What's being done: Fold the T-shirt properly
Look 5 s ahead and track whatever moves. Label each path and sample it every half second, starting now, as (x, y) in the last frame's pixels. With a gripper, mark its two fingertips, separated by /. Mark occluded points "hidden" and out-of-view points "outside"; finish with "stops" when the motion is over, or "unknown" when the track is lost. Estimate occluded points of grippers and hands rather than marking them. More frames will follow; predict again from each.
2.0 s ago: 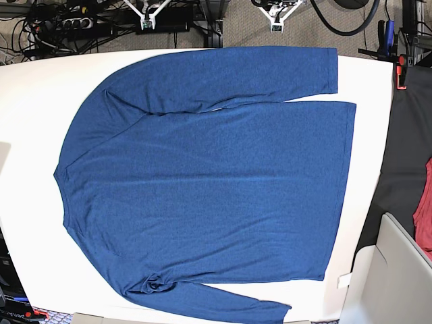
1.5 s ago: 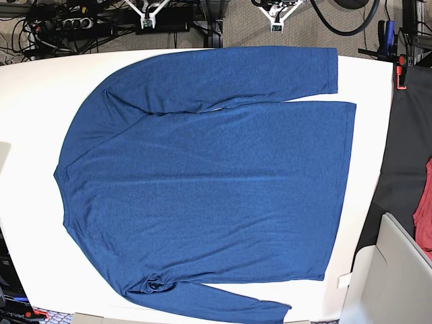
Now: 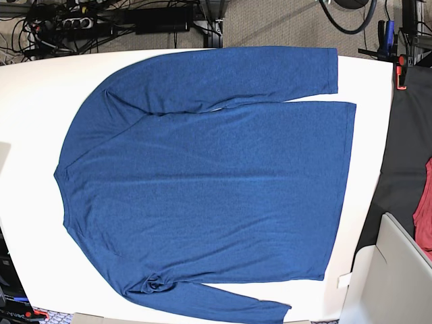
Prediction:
blue long-sleeved T-shirt: (205, 180) (205, 180) (205, 180) (205, 180) (205, 180) (205, 180) (205, 180) (205, 180) (204, 179) (199, 175) (195, 170)
robot's left gripper: outside (331, 38)/(330, 37) (328, 59)/(327, 59) (353, 76)/(334, 75) (341, 72)/(324, 73) (339, 73)/(322, 74) (309, 72)/(308, 72) (315, 72)/(314, 72) (315, 72)/(314, 72) (315, 72)/(314, 72) (320, 70)/(319, 70)
robot's right gripper: outside (56, 20)/(54, 21) (52, 42)/(51, 42) (60, 68)/(47, 71) (45, 87)/(32, 88) (45, 94)/(32, 94) (56, 97)/(43, 97) (95, 103)/(79, 102) (94, 99)/(80, 94) (93, 108)/(90, 107) (64, 91)/(63, 90)

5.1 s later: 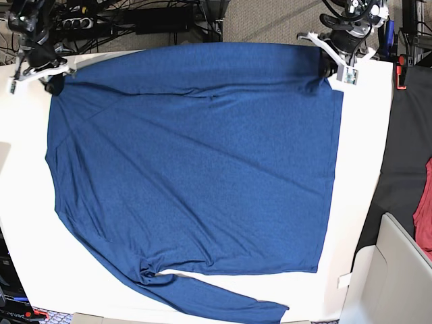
blue long-sleeved T-shirt: (194, 169) (191, 193) (192, 194) (192, 192) (192, 192) (192, 192) (192, 193) (191, 197) (194, 202) stops
robot's left gripper: (324, 74)/(323, 74) (337, 129)/(335, 129) (333, 120)/(331, 120) (356, 105)/(337, 104) (343, 97)/(325, 97) (334, 97)/(331, 97) (336, 106)/(336, 106) (342, 136)/(341, 136) (344, 171)/(344, 171) (340, 115)/(328, 115) (330, 101)/(317, 102)
robot's right gripper: (61, 90)/(61, 90) (54, 123)/(53, 123) (69, 128)/(68, 127) (69, 124)/(68, 123) (69, 124)/(68, 124) (69, 124)/(68, 124) (69, 124)/(68, 123) (61, 145)/(60, 145) (61, 182)/(60, 182) (74, 171)/(73, 170) (73, 169)/(72, 169)

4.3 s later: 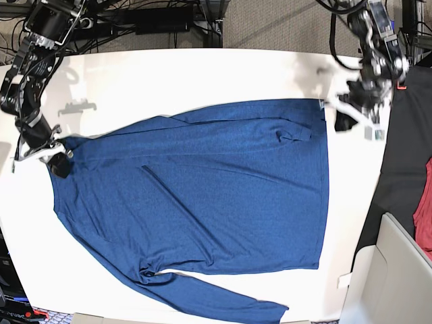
blue long-sleeved T-shirt: (194, 202) (194, 202) (194, 202) (193, 206) (192, 210) (192, 215) (192, 219) stops
robot's left gripper: (340, 126)/(336, 126) (331, 103)/(317, 104) (315, 112)/(302, 114) (316, 113)/(315, 113) (333, 159)/(332, 159) (325, 178)/(324, 178) (345, 183)/(344, 183) (340, 181)/(338, 182) (358, 172)/(351, 177) (337, 158)/(331, 164) (327, 160)/(322, 165)
robot's right gripper: (71, 172)/(71, 172) (72, 175)/(71, 175) (73, 170)/(72, 170) (73, 168)/(72, 168) (71, 185)/(70, 184) (71, 199)/(70, 198) (62, 199)/(61, 198) (67, 194)/(66, 193) (64, 192)/(59, 185) (65, 172)/(59, 166) (64, 173)/(58, 167)

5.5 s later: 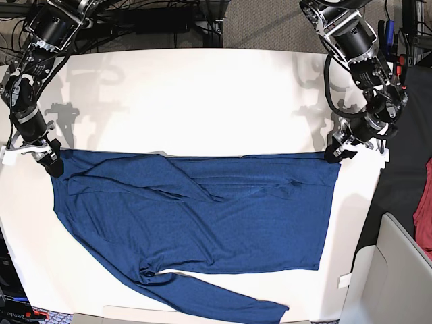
blue long-sleeved T-shirt: (192, 219) (192, 219) (192, 219) (192, 219) (192, 219) (192, 218) (192, 216) (188, 212) (181, 207) stops
robot's left gripper: (333, 155)/(327, 160) (333, 145)/(328, 151) (325, 158)/(321, 164) (323, 162)/(323, 162) (323, 160)/(323, 161) (323, 160)/(323, 161) (324, 153)/(324, 154) (332, 140)/(331, 140) (330, 138)/(328, 140) (329, 143)/(324, 148) (322, 157)/(318, 163)
robot's right gripper: (64, 173)/(58, 167) (63, 174)/(57, 168) (63, 175)/(57, 169) (61, 159)/(56, 151) (59, 159)/(54, 150) (65, 168)/(61, 159) (65, 154)/(65, 152) (51, 133)/(50, 132) (45, 129)/(44, 127) stops

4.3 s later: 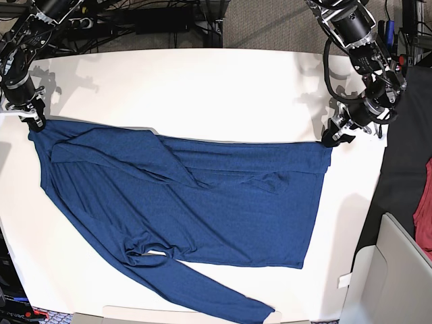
blue long-sleeved T-shirt: (180, 205) (179, 205) (179, 205) (177, 200) (180, 175) (183, 154) (181, 153) (175, 151) stops
robot's left gripper: (330, 139)/(325, 145) (322, 152)/(318, 158) (310, 158)/(309, 158) (319, 151)/(318, 151) (341, 121)/(341, 122) (353, 102)/(352, 102) (347, 110)/(345, 111) (354, 96)/(350, 99) (352, 153)/(349, 156) (321, 199)/(318, 203) (327, 204)/(320, 211)
robot's right gripper: (45, 129)/(44, 127) (45, 129)/(45, 128) (45, 130)/(44, 129) (43, 121)/(42, 119) (41, 107)/(40, 106) (41, 88)/(40, 87) (33, 90)/(32, 89) (19, 88)/(16, 81) (14, 140)/(8, 134) (22, 184)/(15, 178) (24, 199)/(17, 193)

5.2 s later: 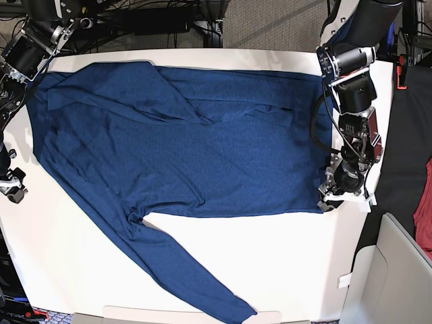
blue long-sleeved T-shirt: (175, 151) (175, 151) (175, 150) (175, 150) (174, 149) (174, 149) (173, 142) (172, 135) (170, 131) (168, 127) (168, 126)
robot's left gripper: (330, 202)/(321, 210) (302, 204)/(290, 211) (299, 201)/(298, 201) (304, 205)/(303, 206) (303, 196)/(301, 196) (303, 194)/(301, 195) (303, 195)/(302, 195) (330, 179)/(329, 179) (319, 148)/(318, 148) (317, 139)/(316, 139) (317, 125)/(307, 126)
robot's right gripper: (25, 198)/(17, 192) (29, 198)/(22, 192) (29, 200)/(22, 194) (81, 221)/(69, 219) (93, 202)/(71, 199) (89, 199)/(80, 198) (73, 197)/(71, 197) (53, 164)/(52, 165) (48, 139)/(46, 140) (49, 128)/(48, 128) (45, 124)/(29, 126)

